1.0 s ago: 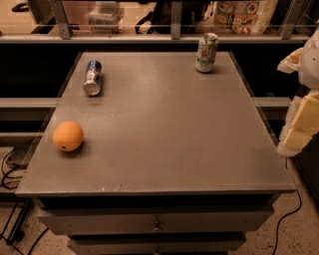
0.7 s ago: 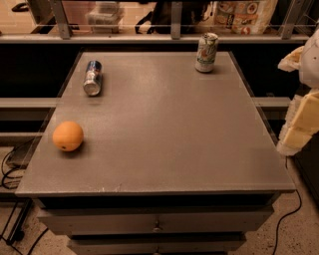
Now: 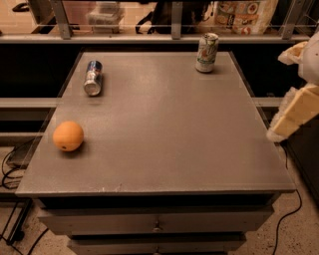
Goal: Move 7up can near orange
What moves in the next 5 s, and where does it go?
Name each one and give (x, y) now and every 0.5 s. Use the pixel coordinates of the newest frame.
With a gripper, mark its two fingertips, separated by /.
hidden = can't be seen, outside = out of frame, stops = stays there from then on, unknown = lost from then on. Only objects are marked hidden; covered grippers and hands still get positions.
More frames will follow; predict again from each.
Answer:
robot gripper with yellow fingers: (272, 136)/(280, 59) (258, 119)/(271, 51) (245, 102)/(262, 45) (240, 97)/(265, 45) (235, 92)/(268, 44) (228, 80)/(265, 42) (220, 73)/(257, 40) (214, 69)/(247, 38) (210, 67)/(241, 37) (199, 64)/(226, 37) (188, 61)/(212, 37)

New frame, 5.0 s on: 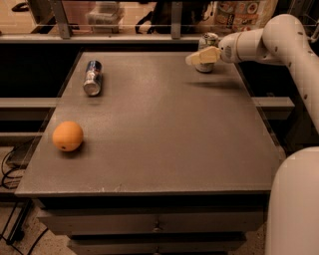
green and white 7up can: (207, 53) (204, 52) (200, 50) (200, 43) (206, 36) (194, 39) (181, 44) (167, 62) (159, 67) (142, 75) (126, 87)
robot gripper with yellow fingers: (188, 61)/(212, 37) (189, 55)/(203, 39) (189, 49)/(194, 41) (189, 43)/(193, 34) (195, 35)/(198, 27) (183, 40)/(187, 30) (169, 48)/(172, 36) (156, 67)/(159, 53) (149, 72)/(152, 58) (132, 81)/(134, 66) (116, 94)/(118, 78)

